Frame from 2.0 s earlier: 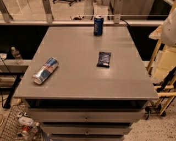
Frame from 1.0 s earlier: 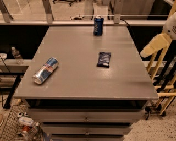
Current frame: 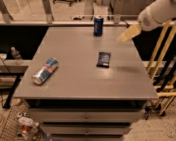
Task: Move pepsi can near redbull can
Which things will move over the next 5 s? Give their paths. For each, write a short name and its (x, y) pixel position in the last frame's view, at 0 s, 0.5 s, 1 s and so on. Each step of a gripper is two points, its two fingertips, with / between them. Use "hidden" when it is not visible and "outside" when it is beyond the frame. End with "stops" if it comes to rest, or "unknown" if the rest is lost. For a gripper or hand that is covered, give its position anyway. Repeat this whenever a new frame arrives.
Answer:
blue pepsi can: (98, 26) (98, 26) (98, 26) (98, 26) (98, 26) (98, 26) (98, 26) (98, 26) (99, 24) (99, 22) (100, 19)
robot gripper: (118, 41)/(127, 32) (99, 35)/(108, 26) (89, 31)/(98, 21) (88, 29)/(97, 20) (88, 27)/(96, 18) (87, 25)/(95, 17) (86, 24)/(95, 17) (87, 23)/(95, 16) (88, 21)/(95, 15) (90, 18)/(96, 13) (92, 16)/(96, 12)

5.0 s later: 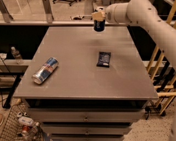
blue pepsi can: (100, 19) (98, 24) (96, 29) (93, 35) (86, 41) (79, 47) (73, 51) (70, 53) (67, 55) (66, 55) (65, 56)
robot gripper: (92, 16)/(96, 12) (90, 22)/(95, 15) (89, 28)/(95, 19) (85, 35)/(92, 24) (78, 41)/(84, 30) (71, 47)/(77, 36) (65, 51)/(71, 40) (61, 54)/(67, 42) (59, 54)/(66, 44) (58, 54)/(64, 44) (56, 55)/(63, 45)

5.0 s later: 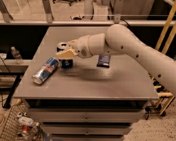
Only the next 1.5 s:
robot gripper: (56, 55)/(63, 45) (56, 58)/(65, 42) (56, 62)/(68, 39) (55, 65)/(69, 38)

